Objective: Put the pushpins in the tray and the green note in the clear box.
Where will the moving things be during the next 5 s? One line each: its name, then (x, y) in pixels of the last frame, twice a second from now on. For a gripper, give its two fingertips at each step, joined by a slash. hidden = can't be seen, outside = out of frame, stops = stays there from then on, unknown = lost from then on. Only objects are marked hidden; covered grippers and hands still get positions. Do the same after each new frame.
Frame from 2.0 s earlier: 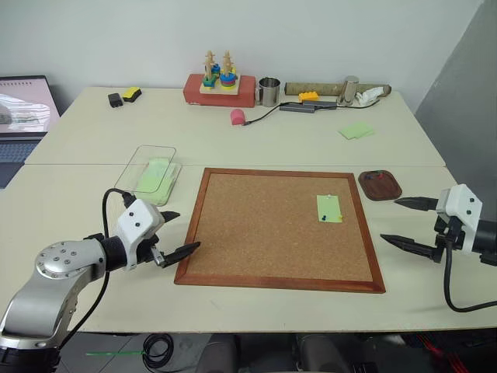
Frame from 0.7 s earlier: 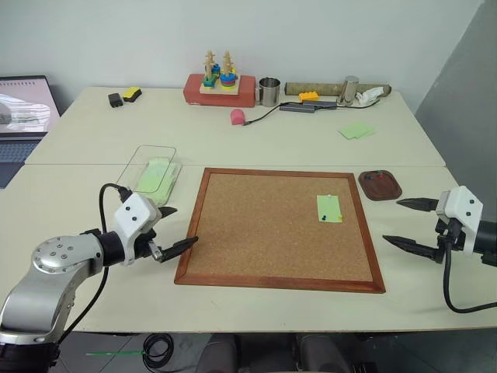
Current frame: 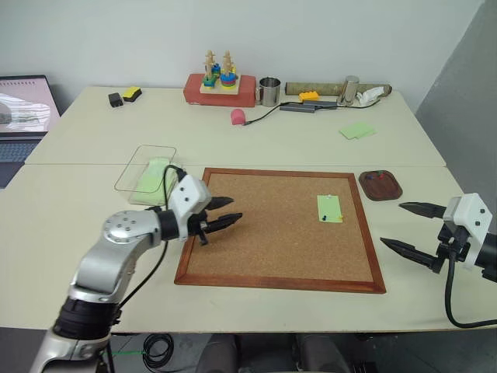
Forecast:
white pushpin: (328, 196) (328, 196) (331, 196) (332, 197) (332, 197) (328, 190) (351, 180) (384, 184) stops
left gripper: (234, 200)/(243, 214) (277, 207)/(278, 210) stops
right gripper: (398, 205)/(380, 239) (357, 186)/(338, 215) (344, 182)/(325, 204) (336, 190)/(325, 202) (332, 194)/(328, 197) (328, 187)/(325, 190) (351, 177)/(348, 181) (385, 183)/(379, 187) (389, 191)/(367, 200) (362, 202)/(348, 216) (349, 210)/(342, 218)

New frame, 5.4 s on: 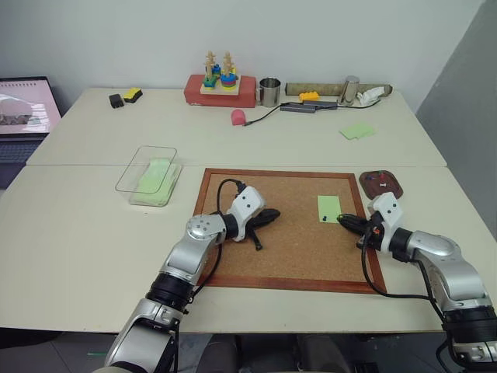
yellow pushpin: (340, 218) (341, 209) (353, 193) (386, 186) (390, 194) (390, 194) (390, 194) (390, 194) (390, 194) (392, 195) hidden
blue pushpin: (325, 218) (325, 219) (325, 220) (326, 220) (326, 220) (326, 220) (326, 220) (326, 220) (324, 217) (319, 204) (320, 193)
green note: (329, 209) (328, 209) (327, 209) (328, 209) (328, 209) (328, 209) (328, 209) (328, 209) (327, 206) (322, 193) (325, 180)
left gripper: (279, 211)/(280, 213) (279, 211)/(281, 214) (279, 212)/(281, 214) (280, 212)/(282, 214) (280, 212)/(282, 215) (280, 213)/(282, 215) (280, 213)/(282, 215) (280, 213)/(282, 215) (281, 213)/(282, 215) (282, 214)/(283, 216) (271, 197)/(278, 202)
right gripper: (339, 216)/(337, 219) (341, 207)/(338, 210) (353, 192)/(350, 195) (388, 183)/(382, 186) (389, 185)/(372, 192) (363, 196)/(347, 209) (338, 207)/(322, 226) (328, 212)/(316, 226) (324, 212)/(319, 217) (319, 200)/(315, 204) (320, 189)/(317, 193)

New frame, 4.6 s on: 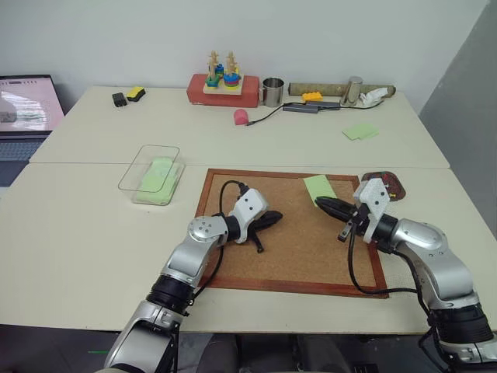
blue pushpin: (318, 201) (321, 190) (308, 176) (298, 186) (295, 188) (292, 185) (346, 176) (381, 184) hidden hidden hidden
green note: (322, 190) (325, 178) (312, 155) (299, 165) (297, 166) (290, 181) (287, 169) (291, 174) (278, 170) (211, 148) (130, 159)
left gripper: (282, 214)/(283, 216) (268, 193)/(276, 198) (295, 170)/(298, 172) (300, 159)/(304, 160) (297, 159)/(300, 161) (292, 174)/(294, 176) (288, 162)/(290, 163) (294, 166)/(296, 168) (281, 163)/(283, 164) (214, 141)/(216, 143) (132, 155)/(135, 156)
right gripper: (318, 198)/(315, 201) (321, 187)/(318, 191) (308, 173)/(305, 177) (297, 184)/(296, 188) (294, 186)/(293, 190) (291, 183)/(290, 186) (345, 173)/(343, 177) (381, 181)/(376, 185) (377, 169)/(360, 183) (348, 135)/(327, 162) (294, 145)/(282, 176)

